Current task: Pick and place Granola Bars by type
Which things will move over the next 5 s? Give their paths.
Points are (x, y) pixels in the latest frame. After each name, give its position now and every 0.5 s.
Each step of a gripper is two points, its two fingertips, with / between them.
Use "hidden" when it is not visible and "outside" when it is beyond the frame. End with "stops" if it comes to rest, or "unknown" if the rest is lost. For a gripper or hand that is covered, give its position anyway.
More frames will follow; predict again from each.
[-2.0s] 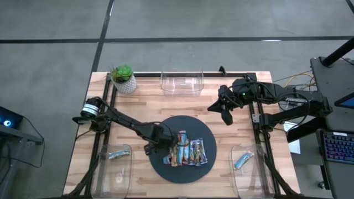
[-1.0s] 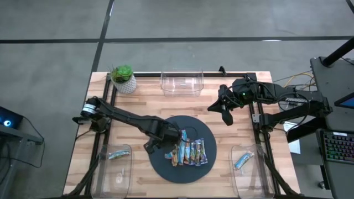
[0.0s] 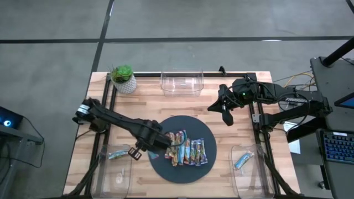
light blue granola bar: (149, 146) (144, 143) (134, 148) (124, 154) (118, 158) (116, 160) (116, 162) (117, 166) stops
robot's left gripper: (145, 143)/(144, 145) (141, 141)/(140, 142) (127, 148)/(126, 150) (116, 157)/(115, 159) (112, 160)/(112, 162) (109, 161)/(109, 163) (109, 162)/(109, 164) (105, 161)/(106, 165) (100, 163)/(102, 168) (106, 165)/(107, 168) (129, 157)/(129, 157)

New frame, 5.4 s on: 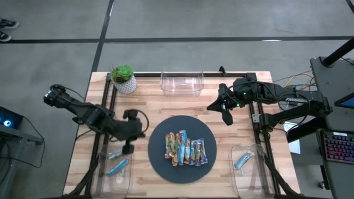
robot's left gripper: (145, 135)/(145, 135) (158, 113)/(158, 113) (155, 111)/(155, 111) (152, 110)/(152, 110) (152, 109)/(152, 109) (152, 109)/(152, 109) (152, 109)/(152, 109) (152, 109)/(152, 109) (152, 110)/(152, 110) (148, 111)/(148, 111) (144, 109)/(144, 109)
robot's right gripper: (207, 109)/(207, 109) (207, 109)/(207, 109) (207, 109)/(207, 109) (205, 108)/(205, 108) (205, 106)/(205, 106) (203, 104)/(203, 104) (201, 108)/(201, 108) (199, 121)/(199, 121) (195, 126)/(195, 126) (197, 126)/(197, 126) (193, 129)/(193, 129)

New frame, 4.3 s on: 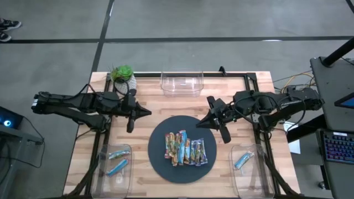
robot's left gripper: (151, 113)/(151, 113) (145, 110)/(145, 110) (144, 109)/(144, 109) (144, 109)/(144, 109) (145, 110)/(145, 110) (144, 113)/(144, 113) (140, 110)/(140, 110) stops
robot's right gripper: (196, 126)/(196, 126) (195, 127)/(195, 127) (191, 130)/(191, 130) (191, 130)/(191, 130) (190, 129)/(190, 129) (191, 127)/(191, 127) (196, 118)/(196, 118) stops

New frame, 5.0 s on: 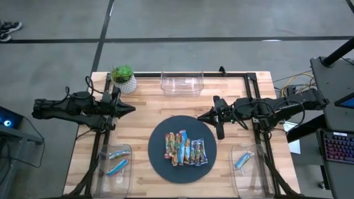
robot's right gripper: (197, 119)/(197, 119) (198, 116)/(198, 116) (197, 117)/(197, 117) (197, 117)/(197, 117) (197, 117)/(197, 117) (199, 124)/(199, 124) (189, 130)/(189, 130) (185, 141)/(185, 141) (196, 144)/(196, 144) (197, 151)/(197, 151) (200, 151)/(201, 151)

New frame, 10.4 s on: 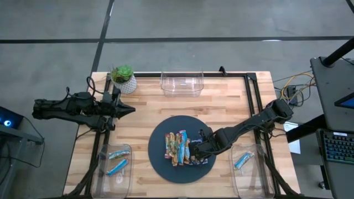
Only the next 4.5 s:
robot's right gripper: (198, 149)/(205, 148) (193, 151)/(200, 150) (197, 151)/(204, 150) (200, 151)/(206, 150) (197, 151)/(204, 149) (199, 155)/(205, 154) (203, 154)/(209, 152) (202, 154)/(208, 151) (202, 154)/(208, 151) (204, 153)/(206, 152)

